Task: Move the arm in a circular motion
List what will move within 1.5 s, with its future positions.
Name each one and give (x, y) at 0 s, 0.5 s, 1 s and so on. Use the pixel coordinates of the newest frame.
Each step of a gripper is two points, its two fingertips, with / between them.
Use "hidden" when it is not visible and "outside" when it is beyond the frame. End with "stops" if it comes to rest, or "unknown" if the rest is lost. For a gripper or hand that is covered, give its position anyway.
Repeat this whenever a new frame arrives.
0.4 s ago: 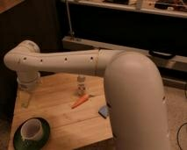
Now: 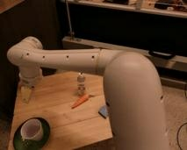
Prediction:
robot's right gripper: (25, 102)/(38, 82) (42, 84)/(53, 69) (64, 75)/(75, 63) (83, 80)/(97, 69)

